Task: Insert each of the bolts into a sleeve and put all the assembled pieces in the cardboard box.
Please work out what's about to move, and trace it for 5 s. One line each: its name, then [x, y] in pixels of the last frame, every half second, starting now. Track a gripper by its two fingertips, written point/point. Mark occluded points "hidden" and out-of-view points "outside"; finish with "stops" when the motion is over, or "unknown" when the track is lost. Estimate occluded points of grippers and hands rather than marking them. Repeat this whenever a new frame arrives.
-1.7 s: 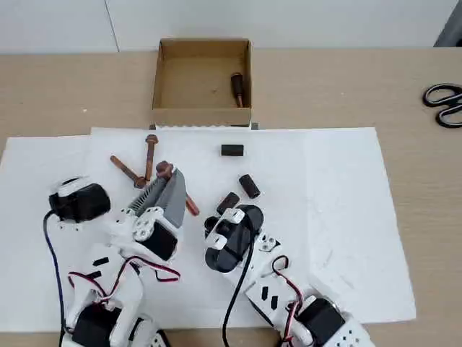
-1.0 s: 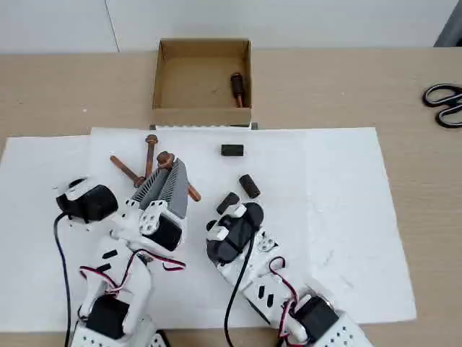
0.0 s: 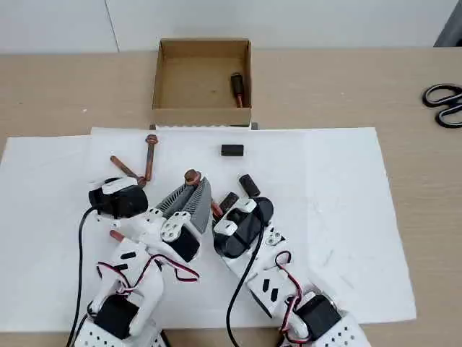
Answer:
rusty bolt: [206, 196] [217, 206] [218, 209] [218, 211] [222, 213] [234, 217] [244, 220] hidden hidden hidden hidden
left gripper: [192, 184]/[206, 178] [203, 193]/[217, 189] [204, 196]/[221, 199] [203, 198]/[223, 209] [193, 198]/[214, 211] [171, 193]/[186, 199] [153, 190]/[164, 191] [152, 194]/[161, 195] [151, 197]/[158, 199] stops
right gripper: [217, 226]/[229, 216] [217, 226]/[229, 216] [217, 226]/[229, 216] [216, 226]/[228, 216] [219, 225]/[231, 215] [229, 224]/[241, 214] [235, 211]/[248, 202] [229, 151]/[241, 143] [222, 92]/[234, 84] [217, 72]/[227, 60] [214, 74]/[226, 61]

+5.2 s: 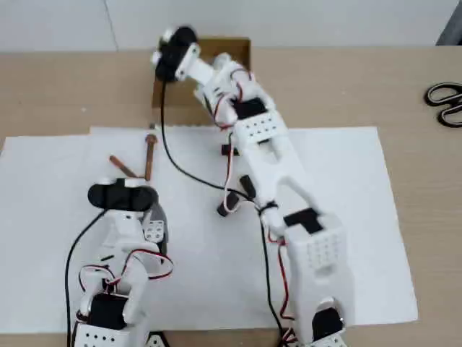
black sleeve: [249, 186] [249, 186] [249, 186] [249, 186] [249, 186] [249, 186] [248, 183] [247, 180] [245, 177] hidden hidden
left gripper: [149, 199]/[157, 201] [150, 199]/[157, 201] [141, 190]/[147, 200] [135, 184]/[141, 200] [135, 184]/[141, 200] [135, 184]/[141, 200] [135, 184]/[141, 200] [135, 184]/[141, 200] [135, 184]/[141, 200] [139, 187]/[138, 205] [127, 163]/[141, 172]
right gripper: [213, 74]/[227, 63] [225, 102]/[246, 90] [239, 146]/[263, 133] [243, 170]/[267, 158] [241, 178]/[264, 168] [239, 187]/[261, 178] [239, 185]/[258, 176] [239, 183]/[255, 175] [240, 181]/[252, 173] [285, 201]/[298, 196] [323, 216]/[336, 215]

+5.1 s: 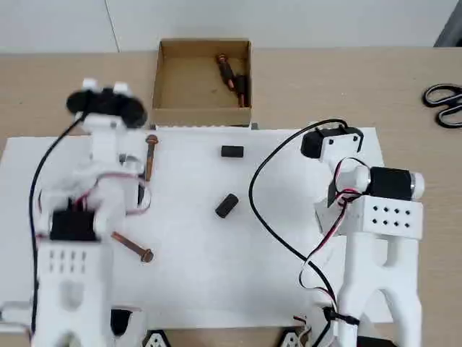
rusty bolt: [150, 157] [150, 157] [150, 157] [150, 157] [150, 157] [153, 156] [151, 148] [151, 134] [151, 145] [149, 174] [152, 194]
left gripper: [124, 156]/[142, 163] [129, 151]/[149, 155] [135, 146]/[157, 147] [137, 146]/[159, 147] [141, 149]/[161, 151] [148, 148]/[162, 150] [149, 139]/[160, 142] [149, 123]/[160, 127] [146, 134]/[159, 136] [142, 165]/[156, 163] [142, 186]/[156, 182]
right gripper: [330, 219]/[343, 219] [336, 222]/[349, 223] [342, 225]/[355, 227] [343, 226]/[356, 228] [343, 226]/[356, 228] [343, 226]/[356, 228] [342, 226]/[355, 228] [337, 229]/[351, 229] [305, 229]/[320, 226] [256, 227]/[273, 221] [219, 234]/[235, 225]

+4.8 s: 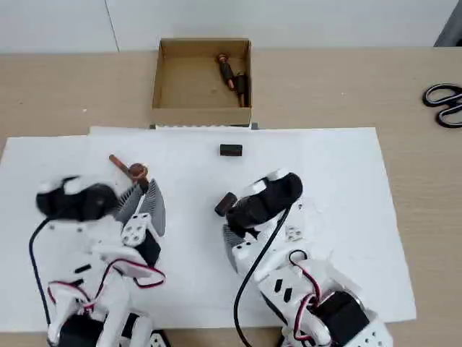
rusty bolt: [148, 192] [157, 199] [176, 205] [174, 204] [174, 199] [167, 189] [179, 195] [188, 204] [195, 213] [195, 220] [210, 229]
black sleeve: [238, 225] hidden hidden [201, 236] [206, 221] [206, 221] [207, 221] [207, 222] [208, 223] hidden [207, 225]
left gripper: [139, 183]/[154, 179] [147, 192]/[160, 187] [166, 196]/[180, 193] [162, 194]/[176, 190] [163, 190]/[177, 186] [155, 181]/[169, 175] [167, 186]/[180, 181] [177, 195]/[190, 191] [184, 203]/[198, 200] [181, 209]/[198, 206] [184, 214]/[202, 228]
right gripper: [227, 226]/[245, 218] [206, 247]/[219, 235] [199, 245]/[212, 234] [196, 241]/[209, 231] [199, 228]/[212, 216] [199, 228]/[212, 216] [199, 228]/[213, 216] stops

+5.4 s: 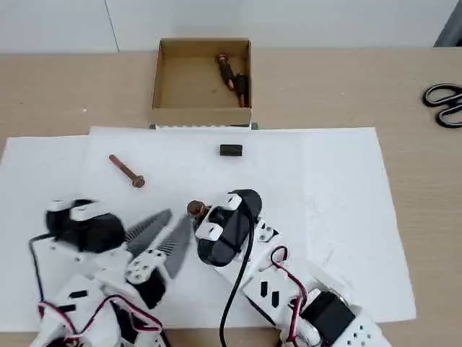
rusty bolt: [211, 228] [248, 192] hidden hidden hidden hidden [219, 85] stops
black sleeve: [207, 224] hidden hidden hidden hidden hidden [219, 82] stops
left gripper: [170, 210]/[189, 215] [126, 197]/[134, 198] [133, 193]/[136, 202] [140, 189]/[138, 206] [142, 189]/[139, 207] [142, 189]/[139, 207] [142, 189]/[139, 207] [134, 188]/[131, 206] [124, 187]/[123, 205] [117, 186]/[115, 204] [117, 186]/[115, 204]
right gripper: [201, 230]/[214, 219] [239, 194]/[251, 184] [228, 144]/[240, 135] [217, 94]/[229, 86] [212, 83]/[224, 76] [211, 85]/[227, 74] [219, 107]/[240, 96] [222, 142]/[246, 135] [224, 178]/[248, 176] [221, 204]/[248, 210] [213, 200]/[238, 208]

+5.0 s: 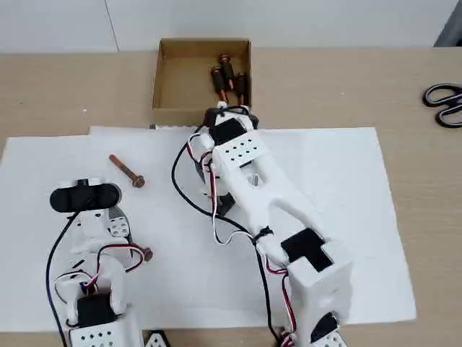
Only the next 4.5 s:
black sleeve: [226, 204] [226, 204] [225, 207] [218, 206] [231, 180] [306, 188] [331, 224] hidden hidden hidden
left gripper: [117, 186]/[115, 204] [117, 186]/[115, 204] [117, 186]/[115, 204] [117, 186]/[115, 204] [124, 186]/[123, 204] [108, 188]/[106, 206] [90, 206]/[103, 219] [101, 209]/[102, 228] [111, 215]/[106, 237] [121, 224]/[113, 246]
right gripper: [213, 200]/[238, 208] [209, 199]/[235, 207] [211, 203]/[232, 207] [210, 202]/[225, 204] [224, 176]/[238, 178] [300, 182]/[314, 187] [326, 218]/[339, 224] [331, 234]/[344, 241] [333, 241]/[346, 248] [333, 240]/[346, 247]

